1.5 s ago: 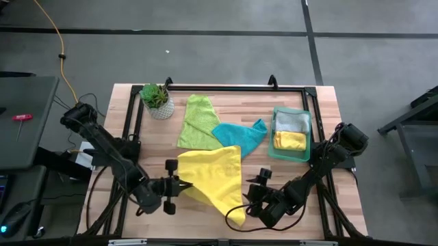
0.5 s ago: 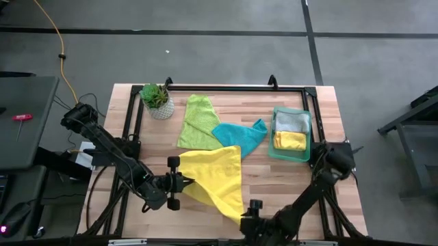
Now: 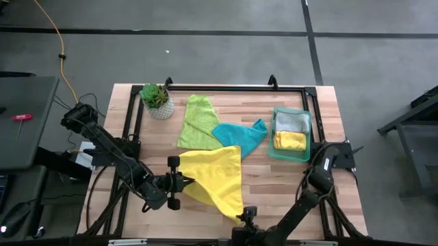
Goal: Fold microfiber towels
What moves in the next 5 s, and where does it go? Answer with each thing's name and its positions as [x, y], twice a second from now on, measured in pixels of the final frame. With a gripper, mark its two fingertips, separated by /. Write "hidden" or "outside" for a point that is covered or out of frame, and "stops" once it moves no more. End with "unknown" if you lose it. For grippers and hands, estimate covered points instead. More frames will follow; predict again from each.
yellow microfiber towel: [215, 178] [214, 178] [214, 177] [214, 176] [214, 176] [214, 176] [211, 175] [210, 172] [208, 169] stops
robot's left gripper: [195, 180]/[195, 180] [196, 178]/[196, 178] [196, 178]/[196, 178] [196, 178]/[196, 178] [196, 178]/[196, 178] [196, 178]/[196, 178] [190, 184]/[190, 184] [175, 175]/[175, 175] [175, 160]/[175, 160] stops
robot's right gripper: [236, 228]/[237, 216] [234, 221]/[238, 210] [228, 214]/[233, 203] [244, 210]/[248, 200] [246, 210]/[250, 199] [249, 205]/[250, 202] [246, 200]/[246, 200] [237, 177]/[237, 177] [239, 155]/[239, 155] stops

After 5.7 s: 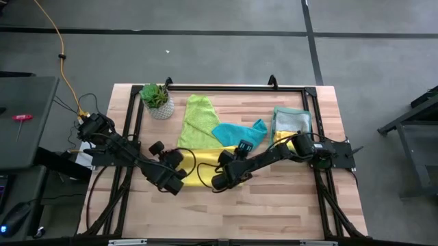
yellow microfiber towel: [209, 167] [210, 167] [210, 167] [210, 167] [207, 172] [201, 178] [198, 180] stops
robot's left gripper: [174, 152]/[175, 154] [169, 152]/[173, 159] [184, 181]/[184, 188] [186, 182]/[186, 183] [181, 189]/[181, 189] [170, 195]/[170, 195] [167, 200]/[167, 200] [163, 201]/[162, 205] [163, 195]/[161, 202] [163, 198]/[163, 199] [164, 197]/[164, 198]
robot's right gripper: [238, 150]/[239, 148] [249, 153]/[251, 144] [243, 180]/[246, 169] [237, 176]/[237, 175] [235, 182]/[235, 182] [232, 194]/[232, 194] [230, 194]/[230, 194] [232, 197]/[233, 193] [232, 200]/[233, 191] [228, 205]/[227, 195] [227, 202]/[226, 196]

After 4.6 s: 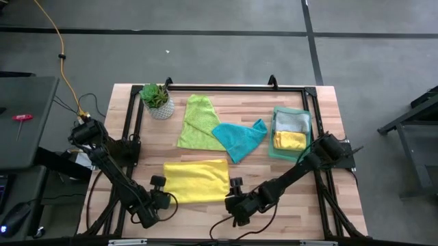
yellow microfiber towel: [196, 181] [196, 181] [201, 187] [199, 189] [200, 181] [201, 177] stops
robot's left gripper: [164, 198]/[164, 198] [164, 197]/[164, 198] [164, 206]/[164, 206] [163, 204]/[163, 204] [167, 184]/[167, 184] [167, 170]/[167, 170] [165, 168]/[165, 168] [163, 164]/[164, 167] [175, 173]/[175, 179] [178, 170]/[178, 175] [178, 170]/[178, 172]
robot's right gripper: [228, 206]/[226, 197] [226, 200]/[226, 196] [232, 205]/[232, 205] [227, 199]/[227, 199] [229, 181]/[229, 181] [233, 172]/[233, 172] [232, 171]/[232, 171] [232, 170]/[234, 166] [237, 168]/[241, 159] [246, 182]/[251, 174] [236, 178]/[242, 175]

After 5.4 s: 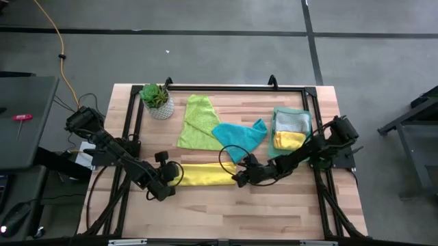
yellow microfiber towel: [203, 174] [203, 174] [205, 174] [215, 174] [224, 174] [227, 174] [221, 174] [215, 174] stops
robot's left gripper: [177, 171]/[177, 171] [178, 170]/[178, 170] [184, 173]/[184, 173] [193, 174]/[193, 174] [202, 177]/[202, 177] [202, 178]/[202, 178] [202, 178]/[202, 178] [202, 178]/[202, 178] [199, 175]/[199, 175] [189, 171]/[189, 171] [198, 179]/[198, 179]
robot's right gripper: [233, 177]/[239, 174] [226, 177]/[232, 173] [231, 173]/[232, 172] [250, 173]/[251, 172] [253, 176]/[253, 176] [251, 173]/[251, 173] [232, 173]/[232, 173] [223, 173]/[223, 173] [216, 175]/[218, 174] [204, 180]/[208, 172] [230, 173]/[235, 164]

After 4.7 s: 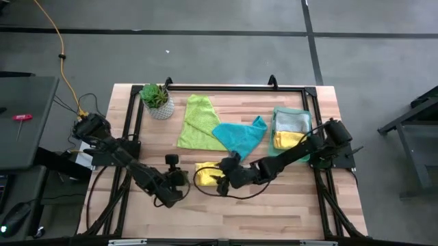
robot's left gripper: [187, 172]/[187, 172] [208, 177]/[208, 177] [205, 175]/[205, 175] [206, 173]/[206, 173] [205, 174]/[205, 174] [205, 173]/[205, 173] [205, 173]/[205, 173] [205, 174]/[205, 174] [205, 174]/[205, 174] [201, 175]/[201, 175] [194, 173]/[194, 173]
robot's right gripper: [210, 176]/[214, 166] [235, 179]/[240, 170] [229, 176]/[235, 171] [223, 179]/[228, 175] [221, 181]/[226, 177] [224, 175]/[230, 172] [222, 173]/[228, 171] [219, 174]/[225, 172] [219, 174]/[224, 172] [226, 171]/[226, 171] [228, 172]/[228, 172]

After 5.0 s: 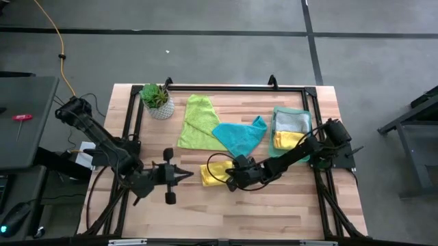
yellow microfiber towel: [218, 173] [217, 170] [244, 131] [270, 113] [286, 114] [290, 118] stops
robot's left gripper: [194, 173]/[194, 173] [194, 184]/[194, 184] [194, 181]/[194, 181] stops
robot's right gripper: [228, 172]/[228, 172] [227, 168]/[227, 168] [251, 131]/[251, 131] [275, 111]/[275, 111] [295, 114]/[295, 114] [301, 120]/[301, 120] [301, 122]/[304, 122] [301, 114]/[309, 113] [293, 111]/[300, 111] [283, 117]/[290, 116] [286, 115]/[292, 113]

